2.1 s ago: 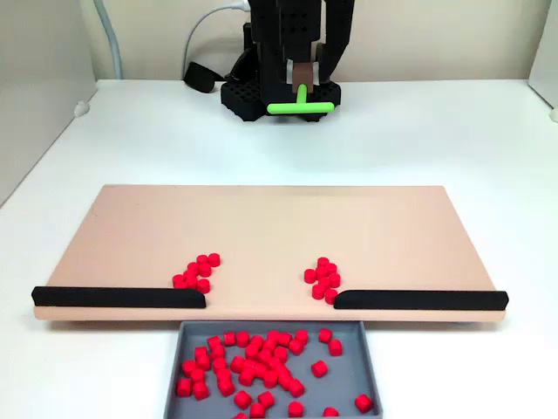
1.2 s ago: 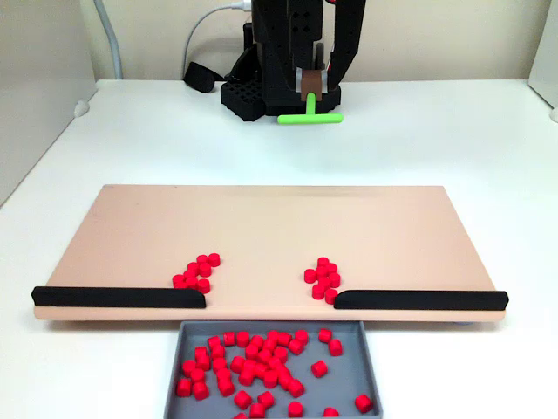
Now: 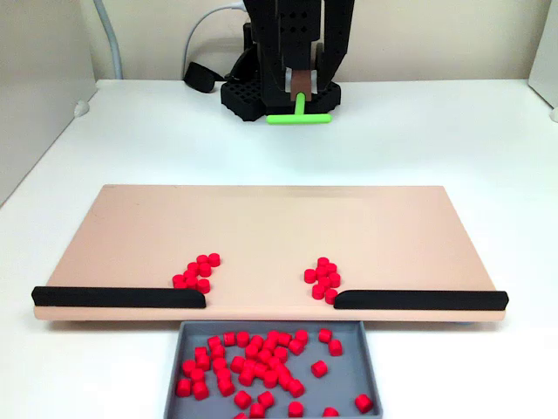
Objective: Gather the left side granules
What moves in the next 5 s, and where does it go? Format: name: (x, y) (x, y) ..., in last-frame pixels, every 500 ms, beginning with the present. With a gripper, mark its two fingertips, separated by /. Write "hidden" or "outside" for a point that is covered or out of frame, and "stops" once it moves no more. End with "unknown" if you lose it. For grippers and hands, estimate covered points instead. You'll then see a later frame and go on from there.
green T-shaped pusher with brown handle: (300, 99) (298, 100) (315, 103) (342, 130) (365, 159) (389, 189) (408, 218) (412, 238) (410, 256) (405, 263) (397, 267)
gripper: (289, 87)/(301, 87) (288, 88)/(299, 89) (325, 88)/(335, 90) (364, 115)/(373, 120) (393, 141)/(398, 147) (422, 177)/(425, 184) (441, 209)/(444, 217) (445, 225)/(449, 233) (440, 249)/(444, 257) (435, 255)/(439, 264) (421, 263)/(425, 272)

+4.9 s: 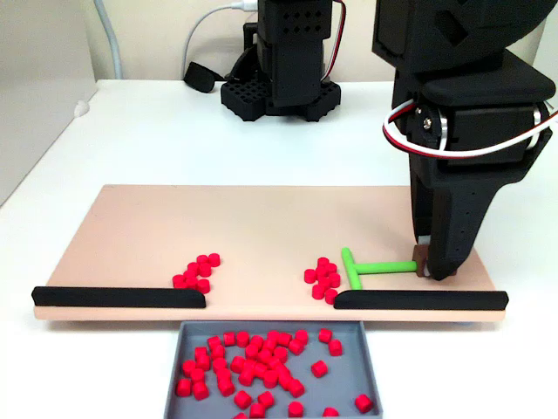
green T-shaped pusher with brown handle: (399, 266) (390, 269) (378, 273) (366, 276) (343, 279) (333, 278) (358, 249) (373, 180) (311, 111) (287, 86) (284, 90)
red granule: (323, 263) (322, 263) (313, 261) (302, 260) (286, 258) (286, 257) (289, 255) stops
red granule: (331, 270) (328, 270) (316, 269) (302, 269) (279, 268) (270, 268) stops
red granule: (322, 272) (318, 273) (308, 274) (298, 275) (280, 276) (271, 276) stops
red granule: (310, 276) (307, 277) (300, 280) (291, 282) (269, 283) (260, 283) stops
red granule: (334, 280) (330, 280) (318, 280) (305, 281) (281, 284) (272, 284) stops
red granule: (324, 284) (321, 284) (311, 285) (301, 288) (283, 293) (273, 293) stops
red granule: (318, 292) (317, 292) (316, 293) (308, 295) (284, 301) (275, 302) stops
red granule: (331, 297) (331, 297) (324, 300) (319, 314) (323, 361) stops
red granule: (319, 368) (319, 368) (319, 368) (320, 374) (323, 397) stops
gripper: (425, 260)/(428, 270) (409, 266)/(412, 275) (395, 270)/(398, 279) (377, 276)/(380, 285) (354, 279)/(356, 289) (345, 279)/(347, 289) (399, 250)/(403, 259) (436, 152)/(445, 158) (312, 74)/(325, 75) (276, 72)/(289, 73) (258, 79)/(272, 80)

